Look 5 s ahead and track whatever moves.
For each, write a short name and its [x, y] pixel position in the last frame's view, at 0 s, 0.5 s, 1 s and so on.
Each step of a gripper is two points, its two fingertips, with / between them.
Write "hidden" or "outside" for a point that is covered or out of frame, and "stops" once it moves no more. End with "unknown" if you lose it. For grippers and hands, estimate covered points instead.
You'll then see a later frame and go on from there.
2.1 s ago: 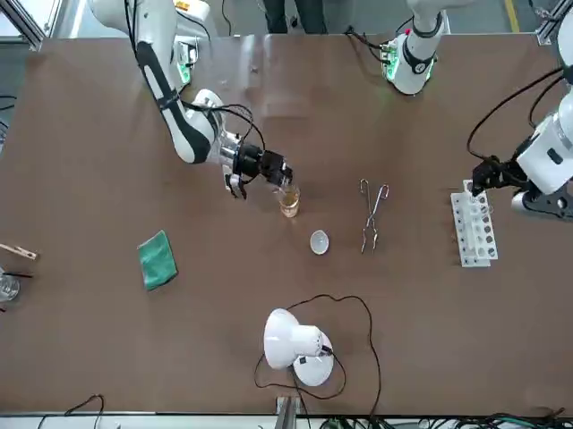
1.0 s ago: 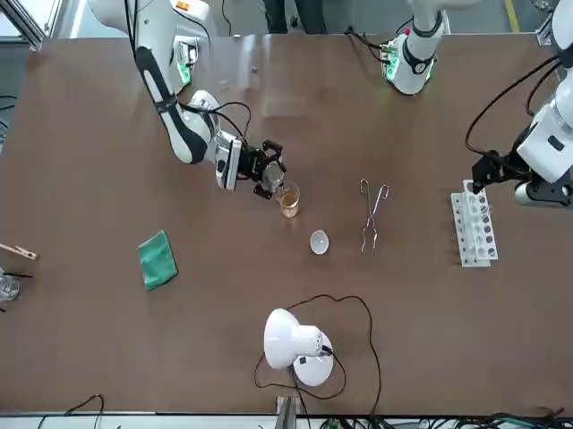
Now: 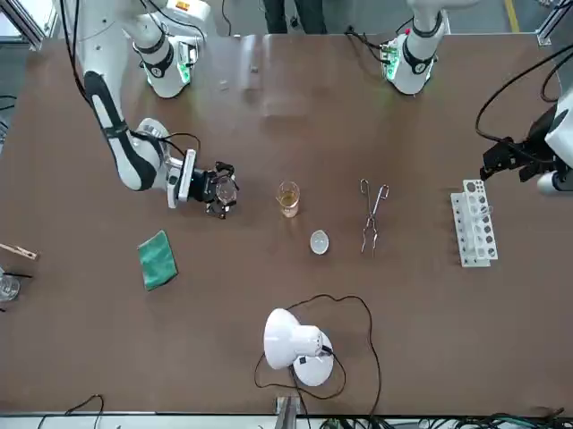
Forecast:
small clear glass beaker: [227, 190] [193, 190] [172, 186] [154, 188] [149, 191] [147, 189] [149, 189] [153, 187] [155, 186] stops
left gripper: [238, 186]/[235, 203] [205, 184]/[202, 201] [184, 181]/[181, 198] [165, 182]/[163, 198] [161, 185]/[159, 201] [159, 184]/[157, 200] [161, 182]/[159, 198] [165, 181]/[163, 196] [167, 180]/[165, 195] [170, 179]/[168, 195] [170, 178]/[170, 196]
right gripper: [482, 179]/[484, 169] [484, 179]/[487, 169] [484, 179]/[486, 169] [487, 181]/[488, 172] [482, 182]/[484, 172] [484, 187]/[487, 176] [485, 189]/[488, 179] [484, 190]/[486, 180] [484, 190]/[486, 180] [487, 191]/[489, 180] [490, 191]/[491, 180]

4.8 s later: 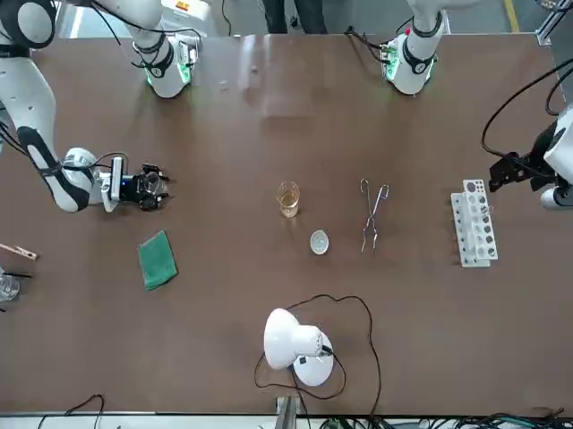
left gripper: [170, 179]/[169, 196] [171, 177]/[170, 197] [170, 177]/[169, 197] [169, 173]/[168, 202] [168, 171]/[167, 201] [167, 169]/[166, 200] [165, 167]/[164, 198] [160, 166]/[161, 198] [149, 165]/[150, 199] [137, 165]/[140, 202] [133, 181]/[135, 220]

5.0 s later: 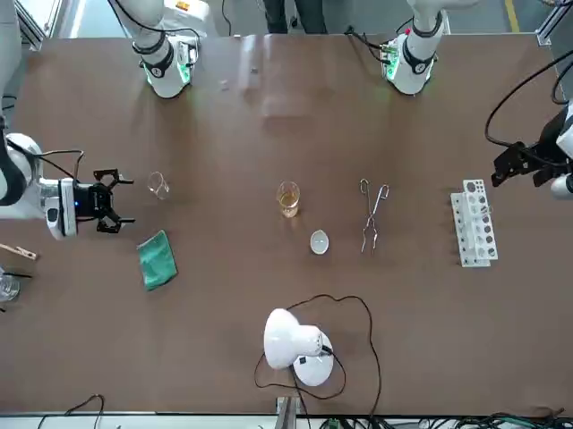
left gripper: [133, 181]/[135, 220] [133, 196]/[132, 233] [134, 206]/[128, 240] [132, 210]/[119, 235] [126, 205]/[107, 222] [122, 197]/[103, 204] [107, 180]/[100, 176] [80, 171]/[73, 165] [79, 171]/[73, 164] [78, 162]/[72, 156] [77, 162]/[71, 156]

